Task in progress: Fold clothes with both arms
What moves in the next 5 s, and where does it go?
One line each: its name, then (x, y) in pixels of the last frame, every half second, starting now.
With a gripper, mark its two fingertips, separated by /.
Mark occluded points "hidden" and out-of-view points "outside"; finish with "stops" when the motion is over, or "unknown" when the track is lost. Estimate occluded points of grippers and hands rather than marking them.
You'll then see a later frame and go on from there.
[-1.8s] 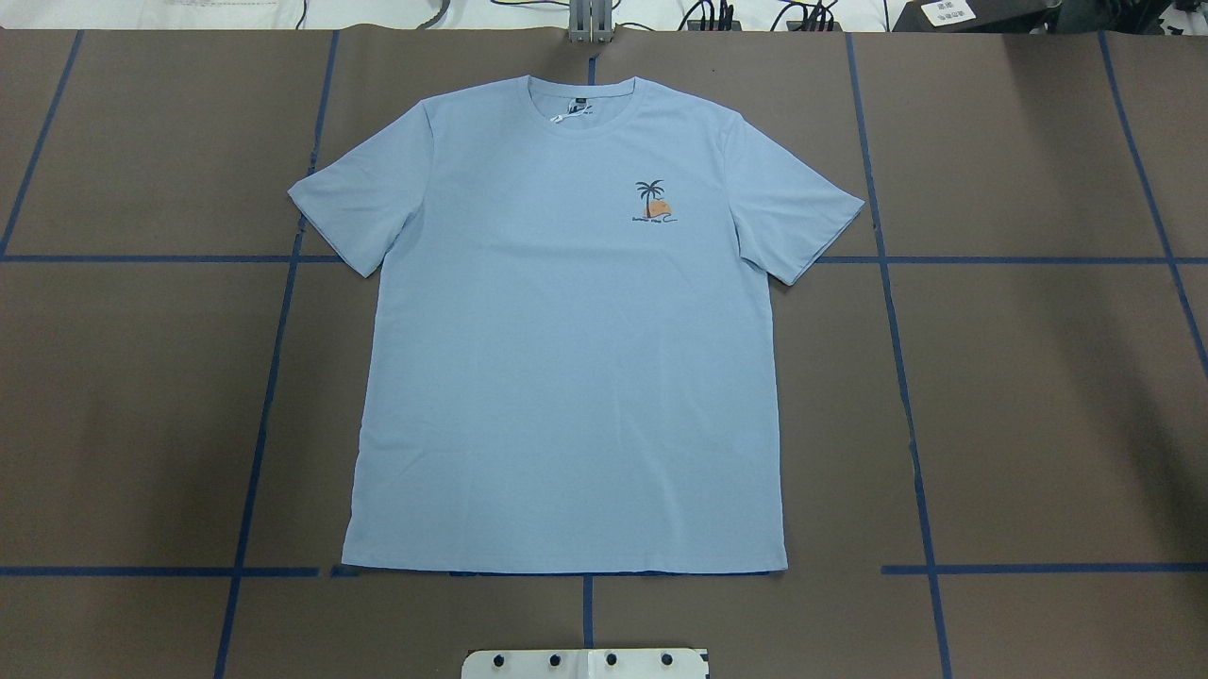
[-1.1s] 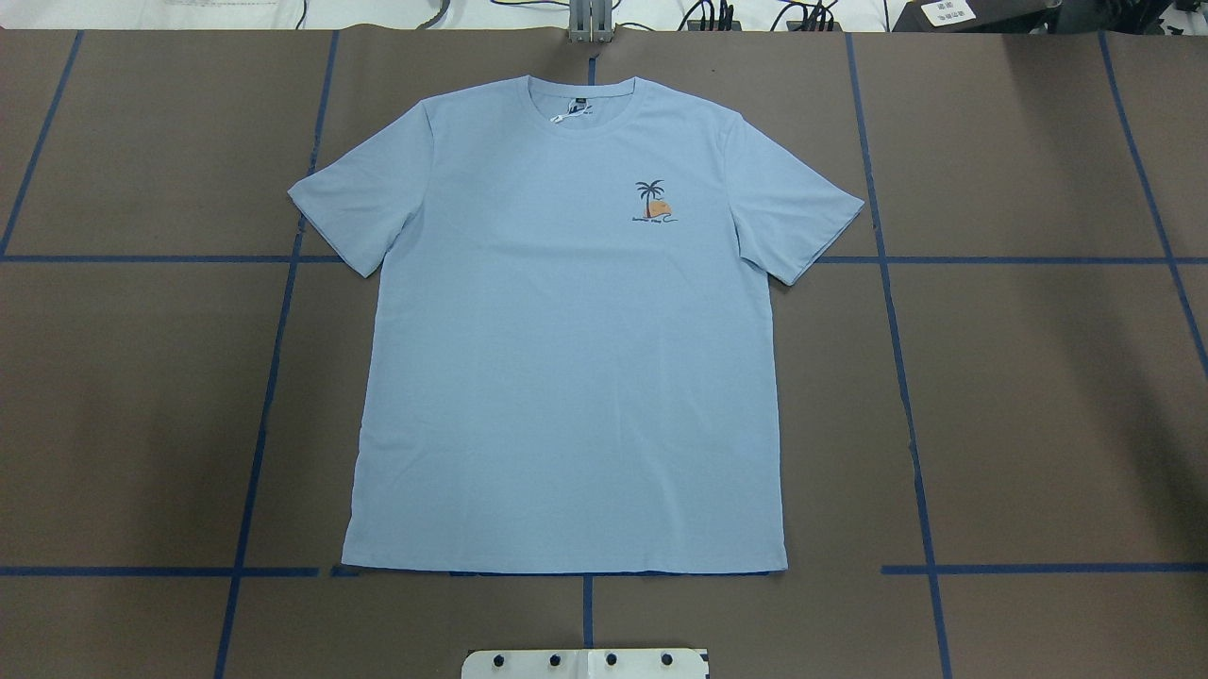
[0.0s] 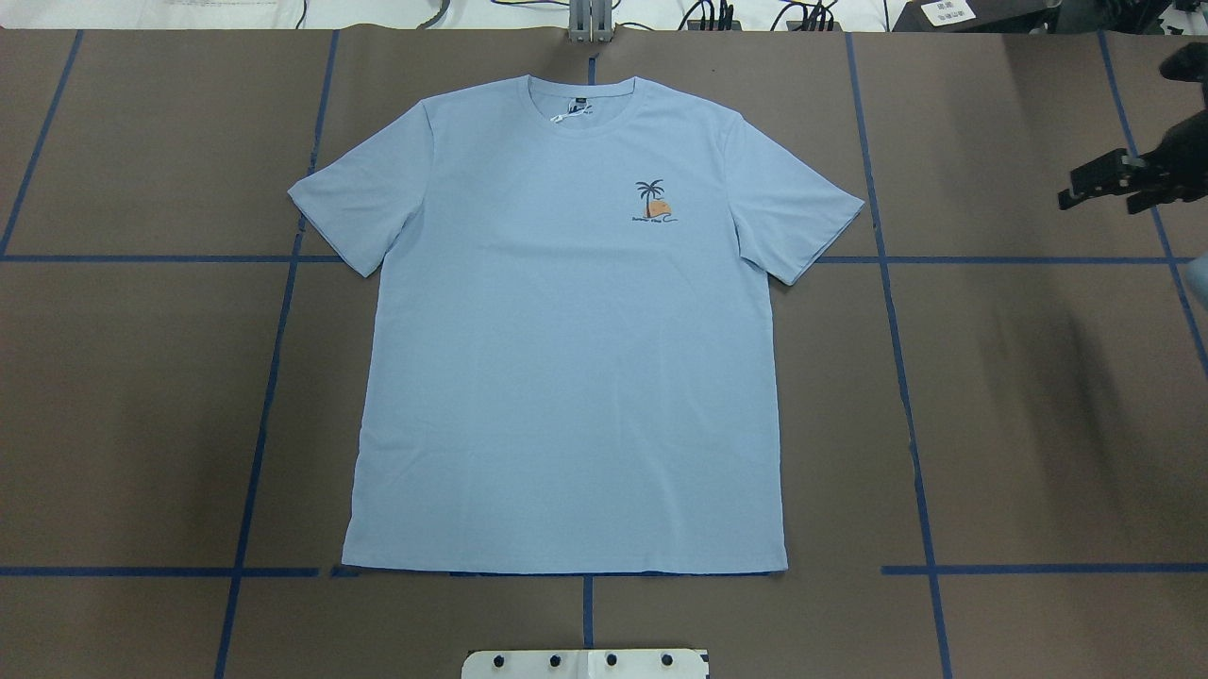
robot's left gripper: outside outside outside outside outside outside outside outside outside outside (109, 176)/(162, 180)
robot's right gripper: (1053, 201)/(1117, 206) (896, 157)/(955, 173) (844, 150)/(898, 173) (835, 172)/(885, 193) (841, 186)/(871, 199) (849, 196)/(870, 204) (838, 202)/(839, 202) (740, 156)/(740, 157) (690, 136)/(691, 137) (641, 134)/(679, 158) (698, 131)/(752, 167)

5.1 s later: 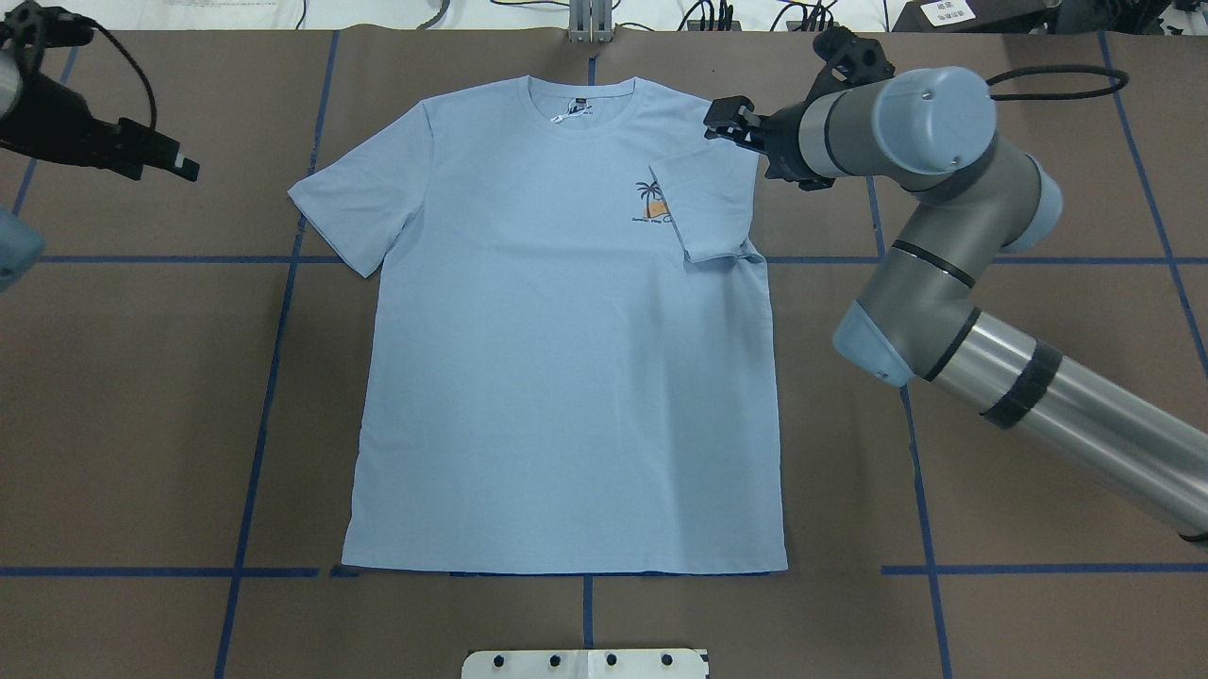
robot's left gripper: (146, 174)/(199, 176) (247, 177)/(300, 178) (270, 190)/(315, 191) (280, 193)/(316, 194) (285, 195)/(315, 196) (290, 198)/(318, 198) (299, 200)/(322, 200) (341, 184)/(342, 184) (461, 210)/(462, 210) (494, 205)/(498, 204) (517, 232)/(562, 212)
robot's right gripper: (715, 134)/(770, 170) (778, 161)/(833, 198) (792, 169)/(847, 206) (791, 170)/(845, 207) (790, 170)/(845, 207) (792, 170)/(847, 207) (793, 168)/(848, 205) (793, 167)/(848, 204) (794, 167)/(849, 205) (799, 172)/(854, 209) (782, 191)/(837, 230)

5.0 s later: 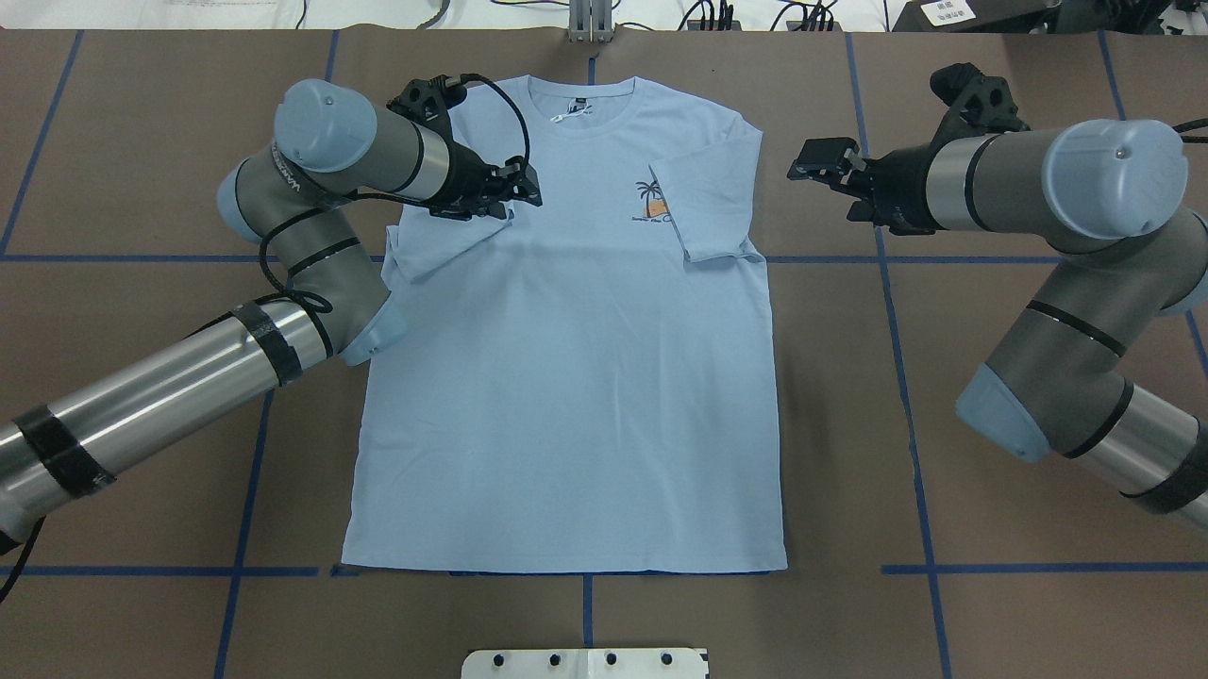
robot's left gripper: (515, 227)/(558, 209) (482, 279)/(534, 250) (414, 312)/(464, 284) (403, 317)/(453, 289) (399, 317)/(449, 289) (389, 322)/(439, 294) (384, 325)/(434, 297) (383, 324)/(433, 296) (383, 344)/(435, 316) (354, 434)/(418, 411) (345, 510)/(410, 487)
robot's right gripper: (785, 186)/(840, 225) (753, 348)/(815, 383) (735, 517)/(802, 553) (741, 538)/(800, 571) (751, 536)/(806, 566) (756, 539)/(802, 564) (766, 543)/(791, 557) (782, 550)/(783, 551) stops

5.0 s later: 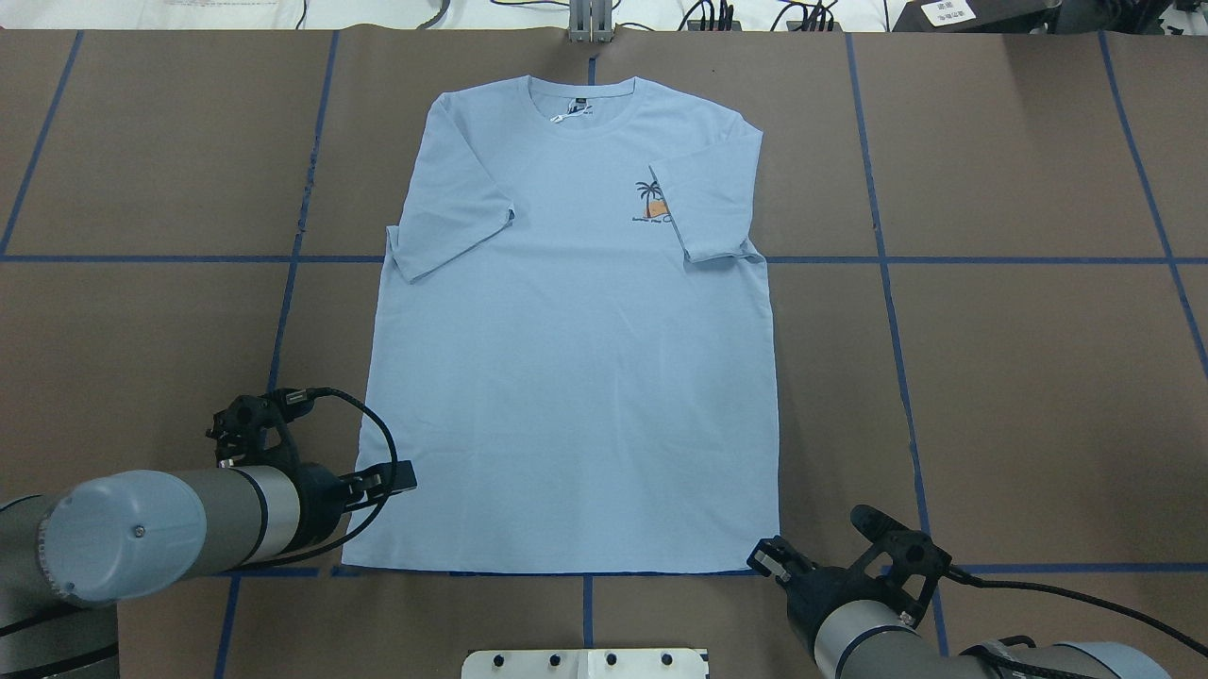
light blue T-shirt: (572, 334) (572, 334) (572, 334) (572, 334) (572, 336) (574, 340) (584, 347) (588, 318) (589, 272) (589, 235) (586, 224)
robot's left gripper: (345, 504)/(411, 481) (331, 554)/(396, 529) (334, 559)/(389, 538) (338, 559)/(386, 541) (347, 560)/(380, 548) (367, 569)/(368, 569) (391, 576)/(392, 576) (395, 547)/(396, 547) (387, 369)/(388, 369) (394, 231)/(395, 230) (399, 165)/(400, 165)
robot's right gripper: (775, 544)/(776, 545) (772, 545)/(773, 545) (770, 545)/(772, 546) (770, 545)/(772, 546) (770, 545)/(772, 546) (771, 544)/(772, 545) (799, 544)/(800, 545) (807, 510)/(808, 511) (815, 354)/(816, 355) (810, 210)/(811, 210) (790, 154)/(791, 154)

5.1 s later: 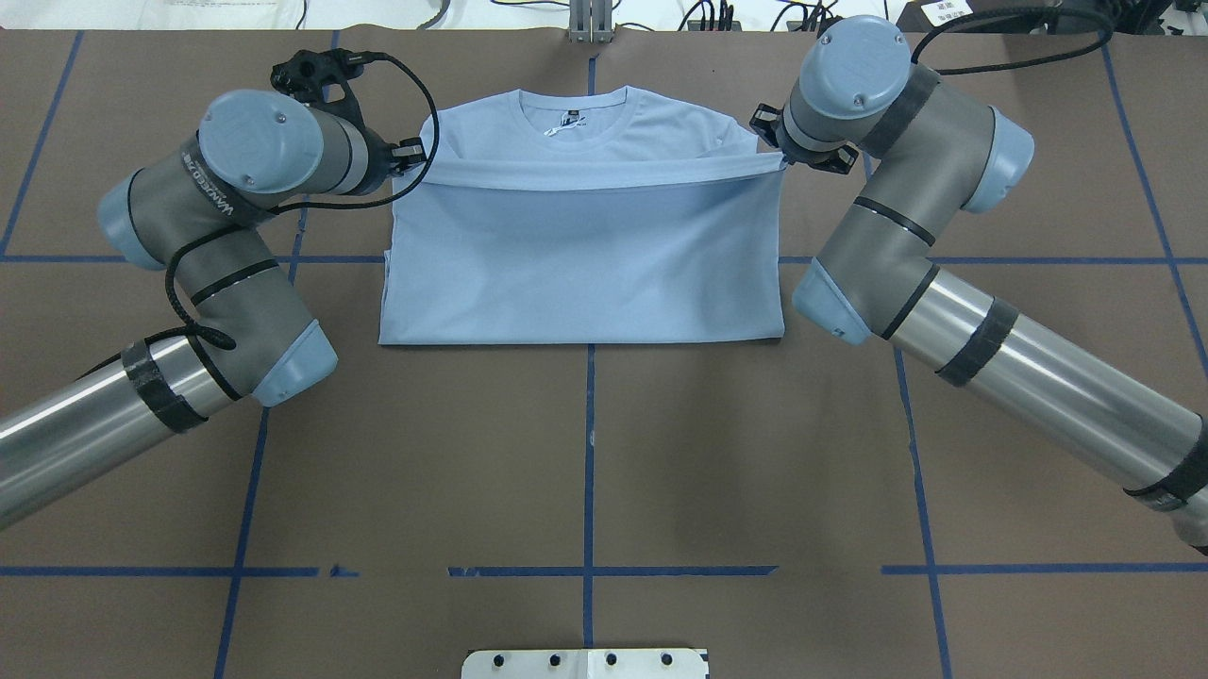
light blue T-shirt: (585, 223) (584, 220) (582, 218) (581, 217) (581, 217) (581, 217) (581, 217) (581, 217) (582, 217) (621, 263) (660, 315)
robot's left gripper: (402, 160)/(403, 160) (409, 158)/(410, 157) (401, 151)/(402, 151) (394, 149)/(397, 148) (377, 147)/(395, 142) (385, 150)/(403, 145) (383, 154)/(402, 149) (384, 155)/(403, 150) (385, 155)/(404, 149) (387, 156)/(407, 150) (402, 152)/(422, 146)
robot's right gripper: (789, 151)/(790, 151) (783, 147)/(784, 148) (774, 139)/(775, 140) (766, 133)/(773, 137) (746, 125)/(785, 146) (763, 226)/(809, 260) (749, 277)/(795, 314) (749, 289)/(792, 322) (765, 302)/(776, 311) (780, 321)/(781, 322) (833, 481)/(834, 482)

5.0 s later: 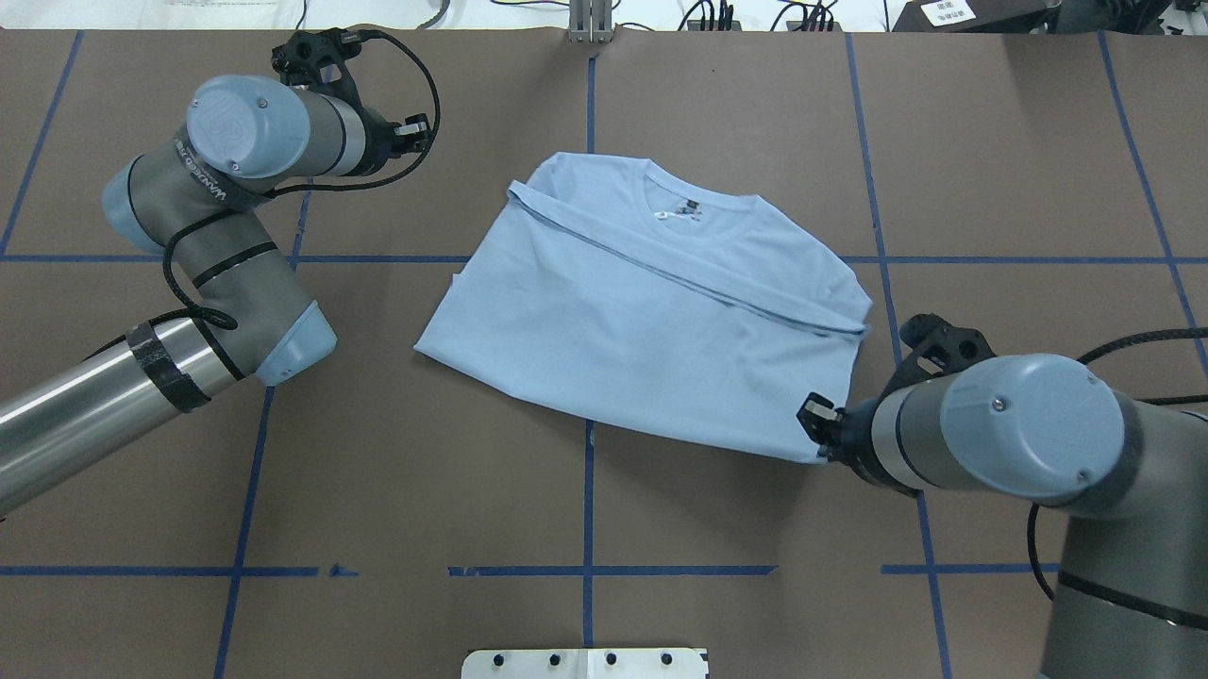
light blue T-shirt: (657, 306) (698, 420) (702, 432) (702, 432) (702, 432) (702, 432) (702, 432) (688, 420) (656, 390) (639, 361) (627, 331)
robot's left gripper: (401, 152)/(421, 146) (416, 170)/(435, 162) (444, 272)/(466, 260) (461, 386)/(488, 370) (458, 394)/(485, 379) (453, 397)/(480, 382) (454, 396)/(477, 384) (456, 365)/(458, 365) (434, 254)/(435, 253) (484, 156)/(485, 156) (494, 135)/(495, 134)
robot's right gripper: (829, 463)/(830, 464) (837, 627)/(874, 648) (795, 473)/(874, 532) (766, 354)/(836, 413) (764, 347)/(833, 405) (764, 348)/(833, 406) (766, 349)/(834, 406) (766, 344)/(834, 401) (753, 333)/(820, 391) (720, 313)/(786, 371) (713, 307)/(779, 366)

